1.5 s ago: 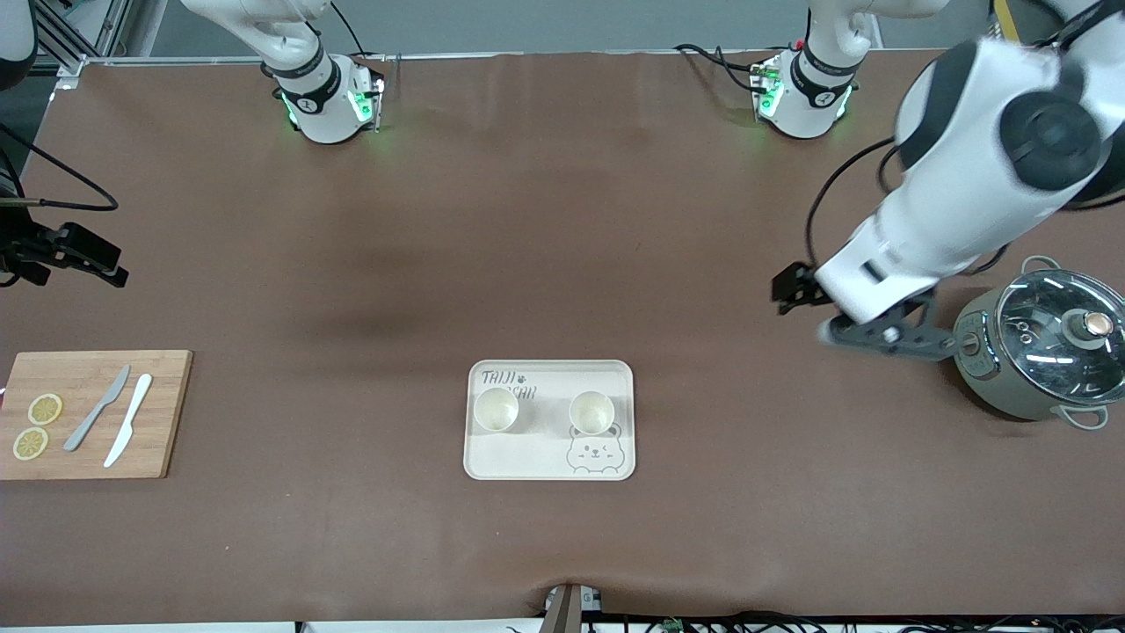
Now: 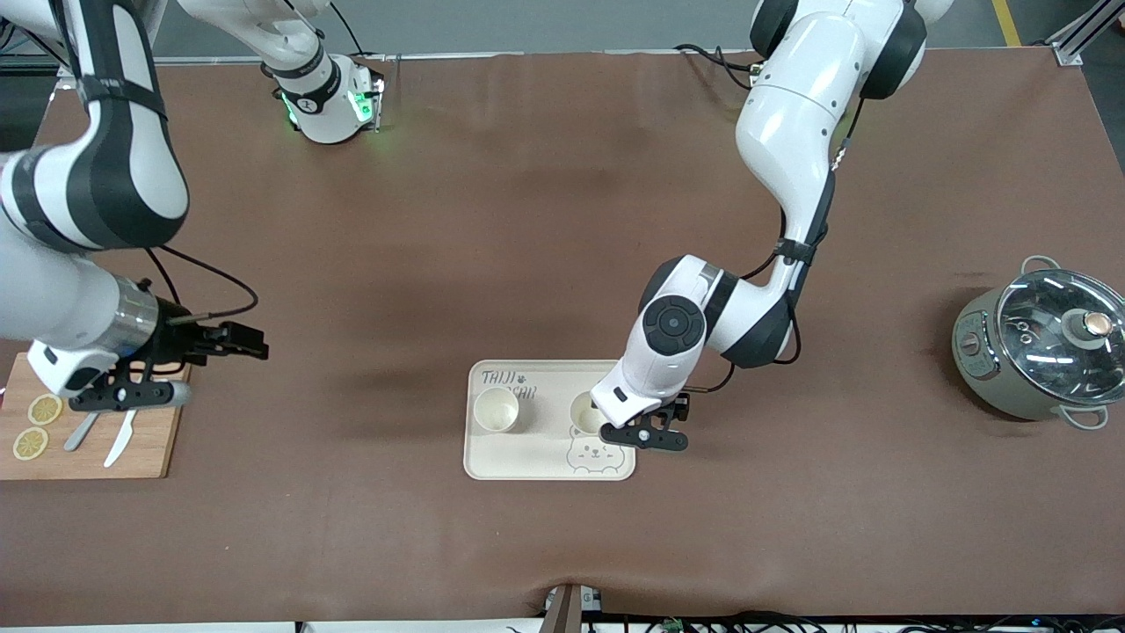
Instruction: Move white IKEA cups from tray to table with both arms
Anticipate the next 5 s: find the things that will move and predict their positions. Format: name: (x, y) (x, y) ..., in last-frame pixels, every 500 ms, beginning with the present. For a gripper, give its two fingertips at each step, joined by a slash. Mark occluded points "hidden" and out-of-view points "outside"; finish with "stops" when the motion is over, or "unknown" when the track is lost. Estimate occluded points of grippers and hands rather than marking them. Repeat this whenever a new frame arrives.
white cup: (497, 410) (497, 410) (497, 410) (497, 410) (497, 410) (497, 410) (488, 415) (460, 431) (432, 448) (392, 460) (330, 463)
white cup: (592, 413) (592, 413) (592, 413) (592, 413) (592, 413) (597, 411) (623, 398) (667, 370) (712, 343) (745, 326) (755, 329)
robot's left gripper: (608, 412)/(659, 419) (598, 416)/(648, 424) (584, 417)/(634, 422) (586, 417)/(634, 421) (599, 420)/(616, 420) (606, 420)/(608, 420) (661, 400)/(662, 400) (751, 367)/(753, 367) (752, 336)/(754, 336) (764, 333)/(766, 334) (786, 339)/(788, 339)
robot's right gripper: (210, 360)/(266, 354) (275, 394)/(326, 392) (346, 416)/(395, 417) (404, 421)/(453, 423) (439, 415)/(487, 416) (454, 410)/(502, 409) (464, 414)/(487, 413) (478, 412)/(480, 412) (454, 436)/(455, 436) (367, 467)/(368, 467) (291, 478)/(292, 478)

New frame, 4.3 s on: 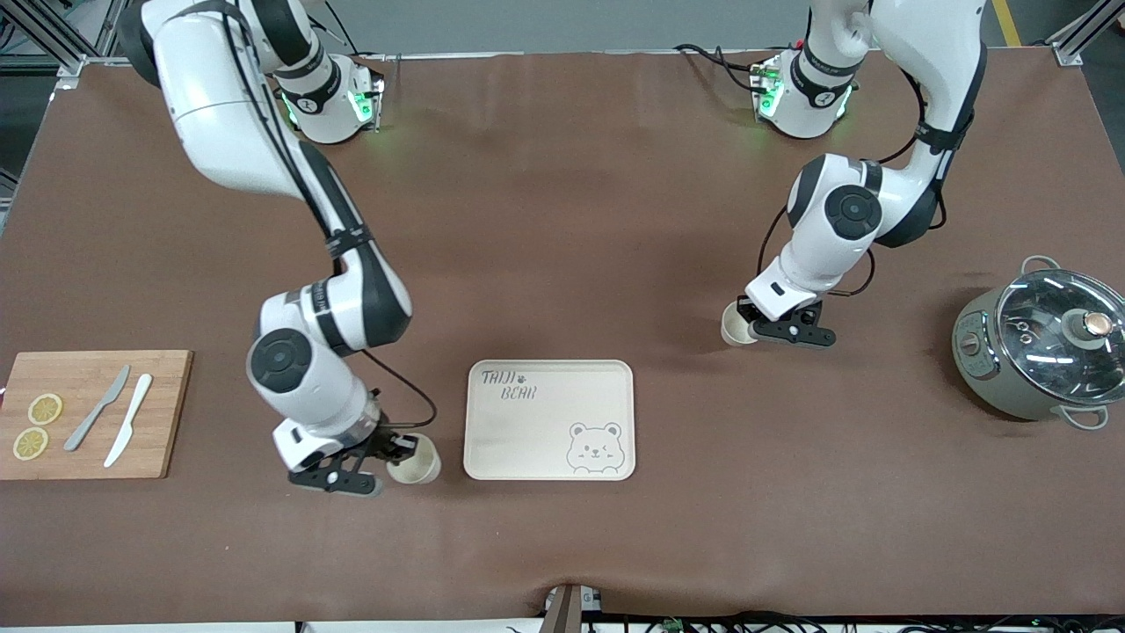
white cup: (413, 459) (351, 462) (288, 465) (226, 468) (231, 460) (241, 456) stops
white cup: (742, 325) (752, 328) (762, 331) (772, 334) stops
robot's left gripper: (756, 331)/(758, 332) (782, 337)/(784, 338) (786, 340)/(788, 340) (775, 338)/(796, 343) (765, 337)/(812, 347) (780, 334)/(829, 343) (808, 330)/(865, 339) (827, 323)/(892, 331) (844, 280)/(917, 290) (895, 253)/(972, 263) (924, 258)/(1001, 266)
robot's right gripper: (395, 460)/(396, 460) (313, 476)/(314, 476) (253, 480)/(254, 480) (203, 472)/(205, 472) (208, 463)/(209, 463) (221, 460)/(222, 460) (206, 461)/(240, 458) (174, 469)/(226, 464) (110, 431)/(170, 424) (63, 366)/(128, 365) (39, 293)/(108, 298)

